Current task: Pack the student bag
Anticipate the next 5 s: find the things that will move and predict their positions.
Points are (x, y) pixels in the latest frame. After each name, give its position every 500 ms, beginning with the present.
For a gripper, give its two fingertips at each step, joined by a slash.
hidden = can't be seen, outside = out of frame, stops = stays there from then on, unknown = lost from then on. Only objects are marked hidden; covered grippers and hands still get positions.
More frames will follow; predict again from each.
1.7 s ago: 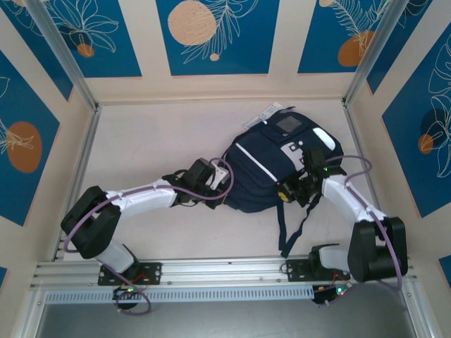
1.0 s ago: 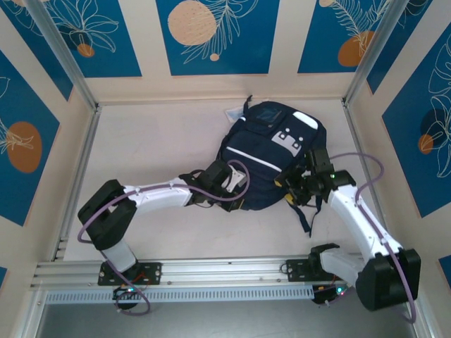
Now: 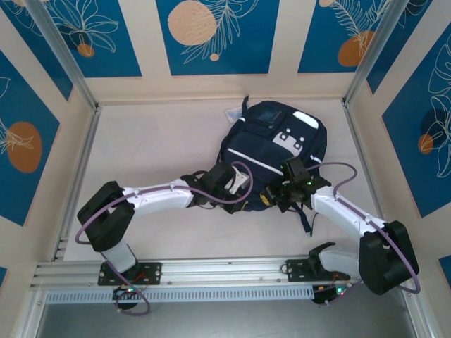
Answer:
navy blue backpack: (272, 154) (273, 155) (273, 155) (273, 156) (273, 157) (273, 159) (274, 160) (274, 161) (273, 163) stops
robot's left gripper: (243, 206)/(243, 206) (234, 201)/(234, 201) (237, 201)/(237, 201) (246, 206)/(246, 206) (248, 207)/(248, 207) (243, 202)/(243, 202) (235, 195)/(235, 195) (240, 200)/(240, 200) (252, 209)/(252, 209) (252, 211)/(252, 211) (243, 201)/(243, 201)
robot's right gripper: (264, 197)/(264, 197) (274, 199)/(274, 200) (284, 189)/(290, 198) (273, 199)/(278, 211) (268, 203)/(268, 205) (274, 204)/(274, 205) (287, 202)/(287, 203) (284, 192)/(290, 204) (269, 198)/(274, 212) (275, 212)/(275, 212) (285, 210)/(285, 211)

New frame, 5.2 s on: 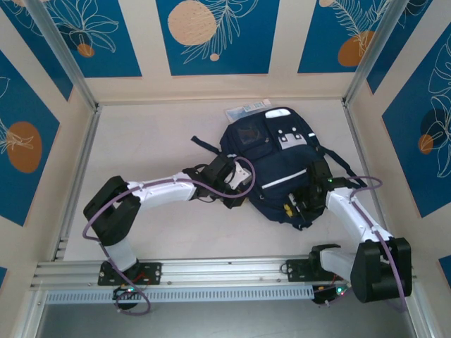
navy blue backpack: (274, 165) (274, 166) (274, 166) (274, 167) (274, 165) (273, 164) (262, 164) (248, 164) (239, 164) stops
robot's left gripper: (242, 200)/(242, 200) (246, 203)/(246, 203) (250, 209)/(250, 209) (250, 209)/(250, 209) (244, 200)/(244, 200) (232, 187)/(232, 187) (222, 186)/(222, 186) (202, 182)/(202, 182) (158, 157)/(182, 158) (126, 161)/(152, 160) (137, 167)/(160, 168)
robot's right gripper: (288, 209)/(288, 210) (289, 193)/(295, 204) (268, 199)/(273, 213) (268, 209)/(271, 215) (273, 210)/(273, 210) (274, 208)/(274, 208) (253, 205)/(260, 211) (255, 183)/(271, 192) (260, 156)/(286, 160) (244, 166)/(265, 154) (290, 168)/(314, 166)

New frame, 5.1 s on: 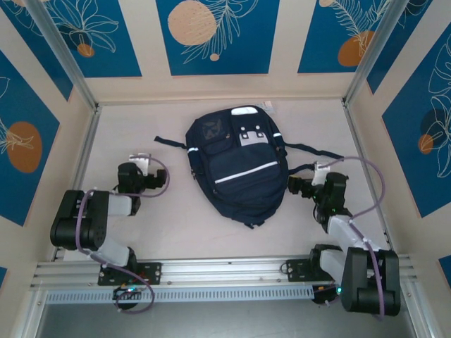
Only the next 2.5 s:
robot's right gripper: (293, 176)/(316, 175) (294, 159)/(315, 160) (283, 154)/(305, 152) stops

